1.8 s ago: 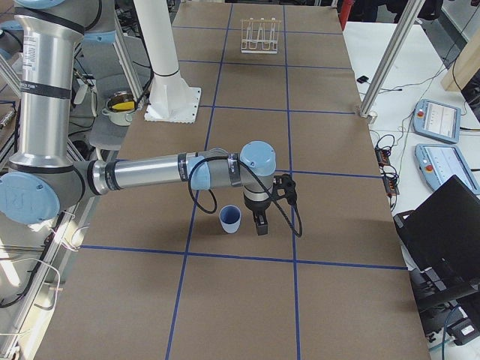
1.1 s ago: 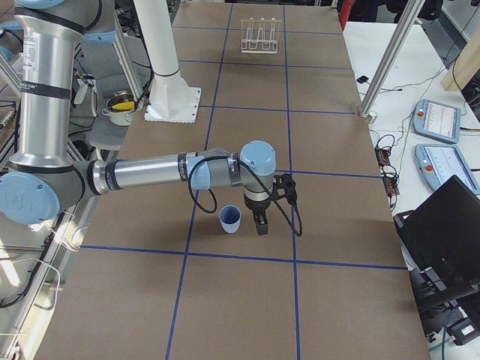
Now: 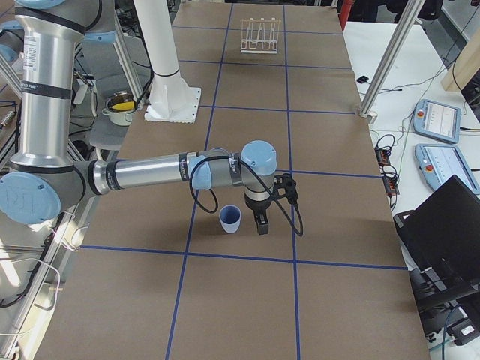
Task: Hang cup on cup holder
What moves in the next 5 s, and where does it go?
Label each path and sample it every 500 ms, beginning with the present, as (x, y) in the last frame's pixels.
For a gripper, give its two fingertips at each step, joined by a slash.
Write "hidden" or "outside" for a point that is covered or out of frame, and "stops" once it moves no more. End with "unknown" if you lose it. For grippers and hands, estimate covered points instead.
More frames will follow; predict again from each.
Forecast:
light blue cup: (230, 219) (230, 219) (230, 219) (230, 219) (230, 219) (230, 219) (230, 219) (230, 219) (230, 219) (232, 215) (237, 199)
robot's right gripper: (255, 206)/(261, 230) (254, 212)/(260, 236) (253, 213)/(261, 237) (253, 207)/(261, 230) (244, 205)/(250, 227) (231, 211)/(237, 233) (227, 213)/(234, 234) (232, 216)/(238, 237) (231, 221)/(235, 236) (234, 223)/(234, 224) (239, 207)/(240, 208)

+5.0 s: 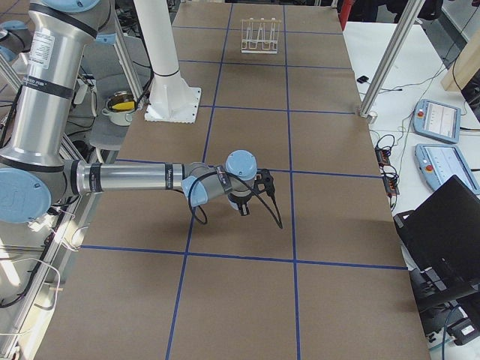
light blue cup: (238, 197) (264, 166) (286, 137) hidden hidden hidden hidden (250, 47) (247, 43) (245, 39) (243, 35)
robot's left gripper: outside/(272, 4) (279, 6)/(275, 12) (282, 18)/(280, 22) (280, 30)/(279, 33) (273, 43)/(275, 43) (269, 50)/(274, 45) (264, 49)/(270, 38) (258, 47)/(264, 34) (250, 48)/(256, 34) (246, 41)/(253, 24) (241, 40)/(249, 22)
robot's right gripper: (240, 205)/(241, 206) (265, 173)/(265, 174) (285, 142)/(285, 143) (285, 112)/(285, 113) (271, 93)/(270, 94) (259, 78)/(259, 79) (250, 64)/(250, 65) (246, 57)/(245, 58) (245, 50)/(245, 51) (240, 48)/(240, 49) (238, 43)/(237, 44)

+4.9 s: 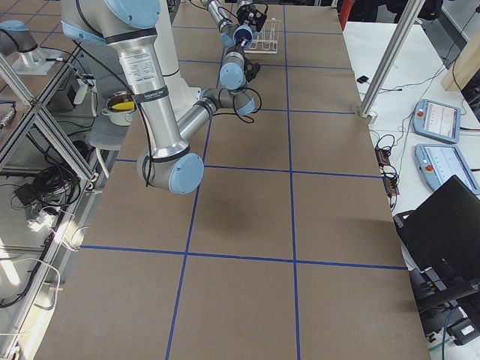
light blue cup: (243, 35) (242, 35) (240, 35) (239, 34) (240, 34) (240, 34) (252, 31) (275, 23) (290, 18) (293, 14) (296, 11)
robot's left gripper: (241, 40)/(249, 23) (240, 40)/(248, 22) (239, 42)/(247, 24) (237, 43)/(245, 25) (236, 43)/(244, 26) (237, 42)/(243, 28) (241, 40)/(247, 26) (268, 32)/(272, 19) (293, 15)/(296, 8) (302, 4)/(303, 3) (302, 2)/(302, 4)
robot's right gripper: (238, 44)/(237, 45) (236, 44)/(235, 45) (234, 44)/(233, 45) (234, 44)/(233, 45) (233, 44)/(233, 45) (236, 42)/(233, 47) (244, 41)/(233, 58) (257, 64)/(251, 85) (268, 115)/(270, 137) (279, 171)/(287, 192) (286, 202)/(295, 223)

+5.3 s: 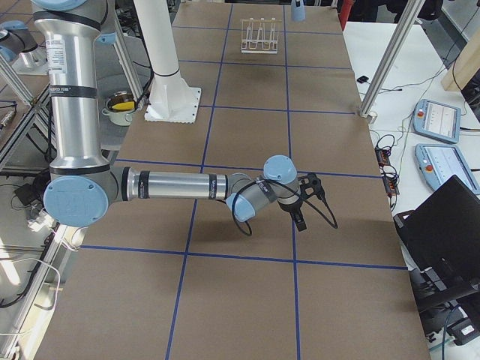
light blue cup: (298, 9) (285, 13) (281, 16) (277, 20) (273, 23) (272, 27) (271, 31) (271, 35) stops
robot's left gripper: (297, 6)/(297, 8) (285, 8)/(286, 13) (281, 12)/(281, 18) (277, 16)/(277, 22) (274, 19)/(274, 25) (272, 24)/(272, 30) (272, 26)/(272, 32) (273, 26)/(273, 33) (274, 22)/(273, 29) (275, 4)/(272, 11) outside/(264, 3)
robot's right gripper: (291, 204)/(301, 226) (289, 186)/(299, 207) (286, 183)/(295, 204) (286, 182)/(295, 203) (286, 181)/(295, 202) (286, 182)/(295, 202) (286, 181)/(295, 202) (286, 180)/(295, 200) (286, 179)/(295, 200) (284, 173)/(291, 193) (275, 177)/(282, 198)

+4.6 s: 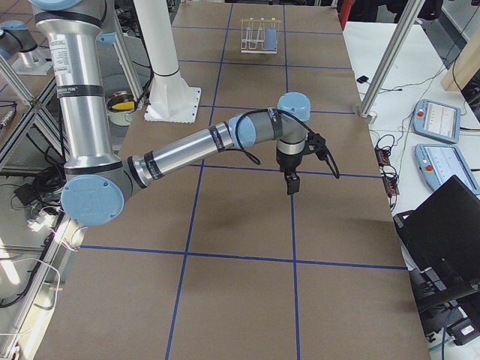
robot's left gripper: outside/(270, 6) outside/(263, 3) outside/(260, 1) outside stops
robot's right gripper: (283, 172)/(290, 193) (272, 179)/(278, 201) (264, 189)/(268, 211) (258, 197)/(261, 219) (251, 202)/(254, 226) (252, 204)/(254, 229) (251, 209)/(252, 233) stops

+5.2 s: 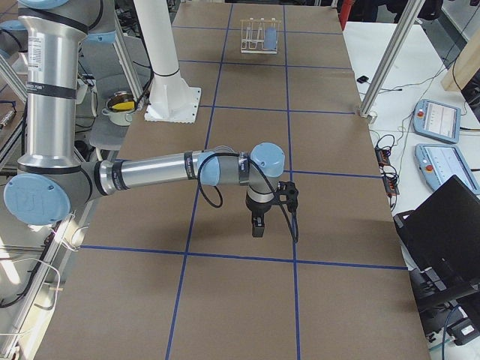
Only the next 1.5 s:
robot's right gripper: (254, 209)/(256, 233) (258, 205)/(260, 230) (262, 202)/(265, 226) (262, 205)/(265, 229)

